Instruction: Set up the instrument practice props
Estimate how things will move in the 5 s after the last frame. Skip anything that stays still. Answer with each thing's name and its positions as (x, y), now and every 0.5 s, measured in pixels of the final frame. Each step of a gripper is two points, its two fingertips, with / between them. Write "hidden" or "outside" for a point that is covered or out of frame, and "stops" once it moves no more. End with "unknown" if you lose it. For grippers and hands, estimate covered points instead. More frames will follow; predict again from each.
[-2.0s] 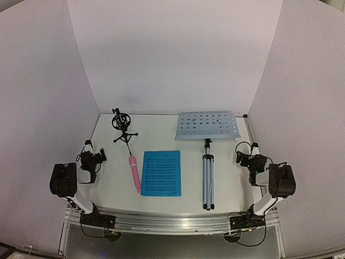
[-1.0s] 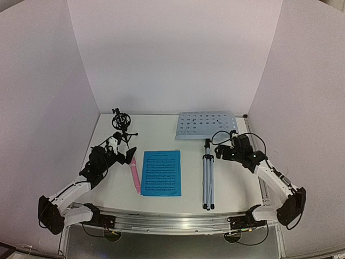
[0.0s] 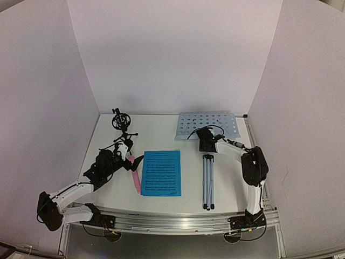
light blue music stand: (208, 141) (208, 141) (208, 140) (209, 141) (205, 120) (200, 96) (204, 79) (202, 82) (205, 88) (210, 93) (215, 97)
left gripper: (144, 155)/(133, 142) (144, 155)/(132, 141) (143, 153)/(132, 141) (146, 155)/(136, 141) (158, 156)/(149, 140) (179, 147)/(171, 133) (190, 139)/(183, 125) (194, 135)/(189, 123) (198, 131)/(194, 120) (202, 138)/(200, 128) (205, 142)/(204, 134)
right gripper: (204, 149)/(211, 149) (206, 150)/(210, 150) (205, 150)/(209, 150) (206, 150)/(210, 151) (202, 137)/(206, 137) (199, 115)/(203, 115) (199, 105)/(203, 104) (199, 109)/(203, 108) (202, 118)/(206, 116) (206, 124)/(210, 122) (209, 129)/(213, 127)

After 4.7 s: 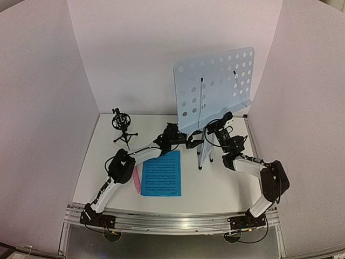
light blue music stand: (212, 96) (217, 99) (224, 100) (209, 95) (202, 91) (202, 90) (201, 89) (205, 91) (213, 97) stops
left gripper: (204, 141)/(203, 132) (206, 143)/(205, 137) (207, 143)/(206, 139) (198, 134)/(197, 130) (193, 129)/(192, 126) (191, 127)/(190, 124) (191, 127)/(190, 124) (195, 131)/(194, 128) (201, 137)/(200, 134) (199, 144)/(197, 138) (196, 152)/(193, 143)
right gripper: (208, 127)/(212, 125) (211, 131)/(215, 129) (213, 134)/(217, 132) (218, 121)/(226, 118) (212, 125)/(221, 120) (203, 128)/(211, 123) (200, 129)/(206, 125) (205, 136)/(209, 133) (211, 144)/(215, 141) stops

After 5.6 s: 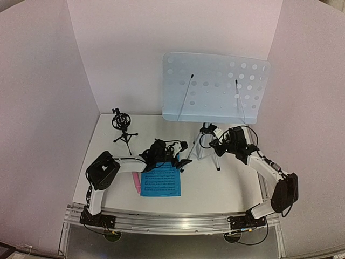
light blue music stand: (213, 94) (216, 93) (218, 93) (223, 96) (226, 95) stops
left gripper: (192, 161)/(188, 148) (192, 161)/(189, 154) (192, 162)/(190, 159) (194, 165)/(192, 161) (195, 165)/(192, 161) (195, 165)/(193, 162) (195, 164)/(193, 161) (195, 164)/(193, 161) (195, 163)/(192, 160) (195, 162)/(193, 157) (201, 155)/(198, 145)
right gripper: (209, 144)/(213, 141) (211, 143)/(215, 140) (213, 144)/(217, 141) (218, 147)/(222, 144) (219, 147)/(223, 144) (220, 148)/(224, 145) (221, 149)/(225, 146) (221, 152)/(225, 149) stops

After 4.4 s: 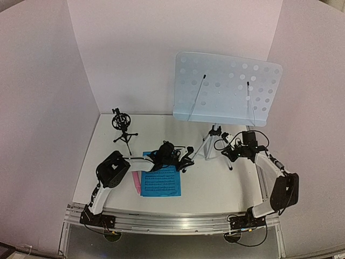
light blue music stand: (224, 95) (225, 95) (227, 96) (229, 97) (230, 98) (230, 98) (229, 98) (229, 99) stops
left gripper: (195, 163)/(192, 160) (198, 157)/(196, 147) (212, 145)/(208, 135) (225, 133)/(219, 124) (225, 128)/(219, 122) (226, 129)/(222, 125) (226, 129)/(222, 125) stops
right gripper: (221, 152)/(225, 149) (222, 153)/(226, 151) (224, 155)/(227, 153) (225, 157)/(229, 154) (225, 158)/(229, 155) (224, 159)/(229, 155) (227, 155)/(232, 151) (231, 140)/(235, 137) (227, 133)/(230, 130) (224, 135)/(228, 131) (224, 136)/(227, 132)

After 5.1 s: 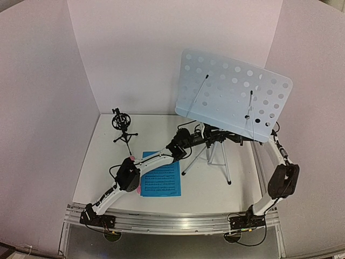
right gripper: (224, 137)/(226, 133) (229, 138)/(231, 136) (235, 137)/(238, 135) (231, 140)/(241, 137) (224, 144)/(228, 136) (220, 143)/(222, 135) (219, 140)/(220, 136) (219, 142)/(221, 138) (220, 143)/(222, 140) (225, 147)/(227, 139) (227, 143)/(229, 136)

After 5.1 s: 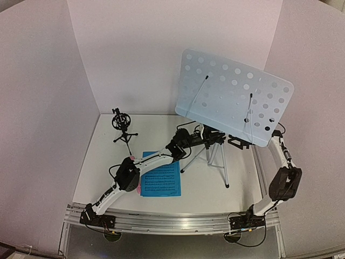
right gripper: (227, 141)/(229, 135) (224, 138)/(226, 134) (224, 137)/(226, 134) (225, 136)/(226, 134) (228, 136)/(229, 134) (231, 137)/(233, 135) (234, 139)/(237, 136) (232, 143)/(237, 137) (225, 144)/(230, 134) (222, 142)/(226, 132) (221, 141)/(223, 132)

